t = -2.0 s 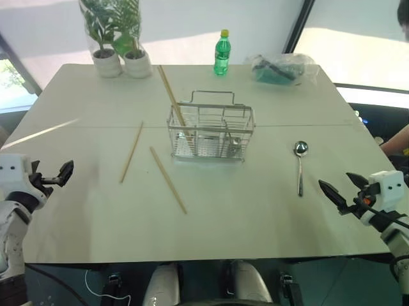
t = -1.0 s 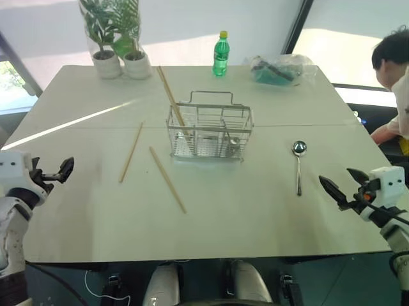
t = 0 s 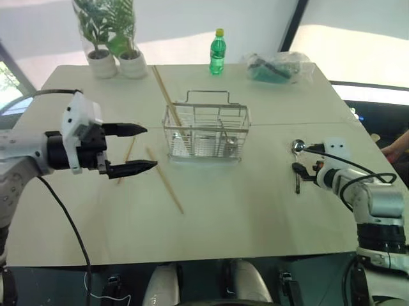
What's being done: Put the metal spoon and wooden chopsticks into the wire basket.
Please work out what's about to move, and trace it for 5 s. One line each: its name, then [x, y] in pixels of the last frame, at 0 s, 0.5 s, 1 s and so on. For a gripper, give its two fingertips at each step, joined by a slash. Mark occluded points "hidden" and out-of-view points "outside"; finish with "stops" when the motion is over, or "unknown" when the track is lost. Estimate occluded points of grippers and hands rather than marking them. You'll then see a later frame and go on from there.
metal spoon: [298, 165] [297, 165] [299, 167] [294, 132] [279, 43] [233, 75] [237, 123] stops
left gripper: [158, 163]/[148, 131] [160, 164]/[151, 131] [160, 160]/[151, 127] [160, 150]/[149, 118] [160, 135]/[146, 103] [161, 133]/[148, 102] [160, 131]/[146, 99] [147, 132]/[133, 112] [134, 133]/[121, 124] [137, 136]/[120, 132] [138, 142]/[121, 140]
right gripper: [293, 164]/[311, 148] [293, 161]/[306, 150] [296, 160]/[304, 156] [292, 119]/[298, 118] [281, 19]/[288, 18] [229, 66]/[236, 65] [229, 82]/[249, 80] [227, 116]/[240, 102] [226, 150]/[232, 125] [224, 164]/[229, 135] [225, 160]/[233, 133]

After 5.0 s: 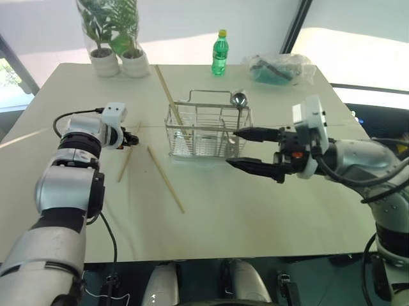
wooden chopstick: [129, 152] [124, 151] [103, 71] [167, 36] [170, 31] [178, 39] [192, 77] [190, 98] stops
left gripper: [138, 142]/[121, 140] [129, 140]/[125, 140] [104, 65]/[100, 64] [168, 2]/[164, 0] [172, 1]/[168, 0] [180, 16]/[176, 14] [194, 68]/[186, 65] [186, 58]/[159, 57] [178, 94]/[152, 96] [169, 130]/[144, 134] [172, 151]/[146, 157]
right gripper: [225, 160]/[233, 133] [228, 162]/[234, 135] [240, 161]/[247, 135] [242, 160]/[249, 133] [243, 156]/[252, 130] [245, 152]/[254, 128] [246, 148]/[256, 124] [245, 146]/[256, 123] [245, 154]/[253, 130] [244, 163]/[250, 137] [241, 164]/[247, 138]

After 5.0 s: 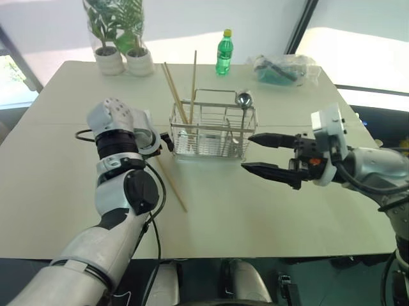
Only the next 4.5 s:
wooden chopstick: [169, 179] [158, 184] [130, 142] [151, 85] [187, 46] [184, 48] [185, 60] [190, 104] stops
left gripper: [172, 151]/[146, 157] [151, 154]/[147, 155] [118, 112]/[113, 113] [145, 51]/[140, 51] [190, 1]/[185, 0] [182, 1]/[178, 0] [188, 25]/[183, 22] [200, 80]/[189, 75] [158, 87]/[138, 68] [137, 113]/[118, 89]
right gripper: [241, 164]/[247, 138] [241, 157]/[251, 131] [243, 156]/[252, 131] [246, 155]/[256, 132] [249, 151]/[260, 129] [249, 147]/[261, 124] [247, 145]/[259, 124] [249, 141]/[261, 120] [259, 141]/[270, 120] [265, 139]/[276, 118]

